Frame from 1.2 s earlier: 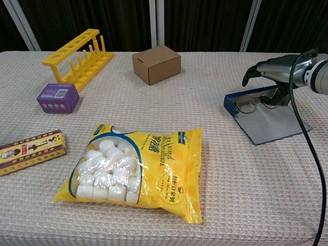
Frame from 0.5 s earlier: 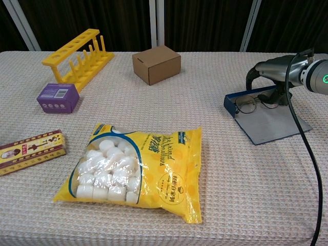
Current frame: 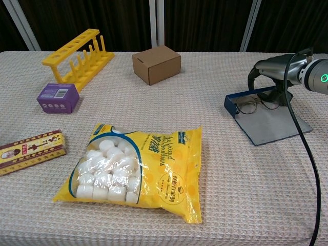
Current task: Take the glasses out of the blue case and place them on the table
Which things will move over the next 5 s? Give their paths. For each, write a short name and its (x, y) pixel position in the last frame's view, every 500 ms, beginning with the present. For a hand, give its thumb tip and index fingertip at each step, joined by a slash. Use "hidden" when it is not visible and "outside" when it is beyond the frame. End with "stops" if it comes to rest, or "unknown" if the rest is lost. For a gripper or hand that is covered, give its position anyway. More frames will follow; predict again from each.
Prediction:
blue glasses case: (265, 113) (254, 106) (241, 97) (234, 96) (232, 100) stops
wire-frame glasses: (258, 103) (248, 94) (239, 90) (241, 107) (244, 117) (244, 117) (244, 117) (241, 115) (199, 108) (174, 111) (172, 114)
five-fingered robot hand: (257, 95)/(252, 91) (248, 85)/(243, 81) (238, 75)/(233, 70) (234, 75)/(229, 62) (237, 87)/(227, 56) (254, 112)/(246, 103) (247, 116)/(244, 111) (244, 114)/(242, 112) (200, 107)/(199, 105) (179, 99)/(168, 77) outside

